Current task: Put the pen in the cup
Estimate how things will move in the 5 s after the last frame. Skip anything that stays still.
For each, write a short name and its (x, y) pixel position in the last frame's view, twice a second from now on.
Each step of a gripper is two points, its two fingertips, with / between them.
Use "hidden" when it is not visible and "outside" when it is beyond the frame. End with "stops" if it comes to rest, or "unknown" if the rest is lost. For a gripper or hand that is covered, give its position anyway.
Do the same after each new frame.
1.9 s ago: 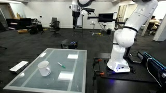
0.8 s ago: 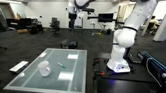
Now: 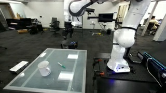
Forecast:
gripper: (70, 38)/(65, 40) (67, 46)/(61, 49) (66, 54)/(60, 57) (66, 54)/(60, 57) (66, 55)/(60, 59) (67, 58)/(61, 62) (66, 60)/(60, 63) (65, 61)/(59, 65) (63, 63)/(60, 65) (62, 63)/(61, 64) (61, 62)/(60, 63)

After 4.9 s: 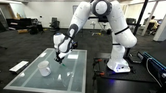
white pen with green cap: (61, 63) (63, 57) (65, 49) (67, 46) (68, 45) (67, 45) (64, 47) (61, 50) (54, 52) (48, 54) (44, 55)
gripper: (61, 62)/(60, 63) (62, 57)/(62, 57) (64, 48)/(63, 49) (66, 45)/(66, 46) (67, 45)/(67, 45) (66, 46)/(66, 46) (62, 47)/(63, 47) (59, 50)/(59, 50) (53, 53)/(53, 53) (47, 54)/(47, 54) (42, 54)/(43, 54)

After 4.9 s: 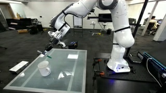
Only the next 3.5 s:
white pen with green cap: (44, 55) (41, 56) (39, 58) (37, 59) (41, 66) (44, 69) stops
gripper: (43, 54)/(43, 54) (40, 56)/(40, 56) (37, 57)/(38, 58) (36, 59)/(36, 60) (36, 60)/(37, 61) (36, 58)/(40, 61) (36, 53)/(41, 57) (41, 48)/(46, 52)

